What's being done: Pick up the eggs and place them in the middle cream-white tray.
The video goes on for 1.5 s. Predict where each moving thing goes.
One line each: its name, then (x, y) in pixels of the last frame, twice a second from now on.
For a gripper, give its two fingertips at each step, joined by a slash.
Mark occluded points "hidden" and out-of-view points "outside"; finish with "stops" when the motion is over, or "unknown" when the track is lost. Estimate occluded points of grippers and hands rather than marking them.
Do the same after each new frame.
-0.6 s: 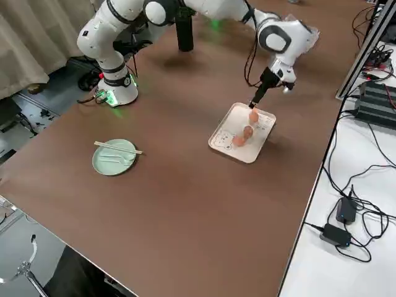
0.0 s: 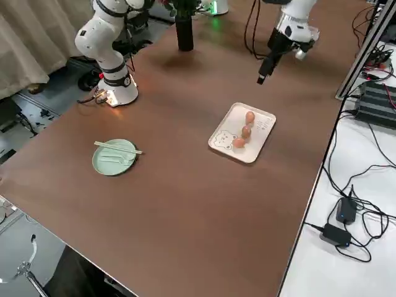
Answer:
black robot gripper: (259, 84)/(270, 74) (244, 82)/(258, 70) (230, 82)/(245, 66) (215, 83)/(231, 67)

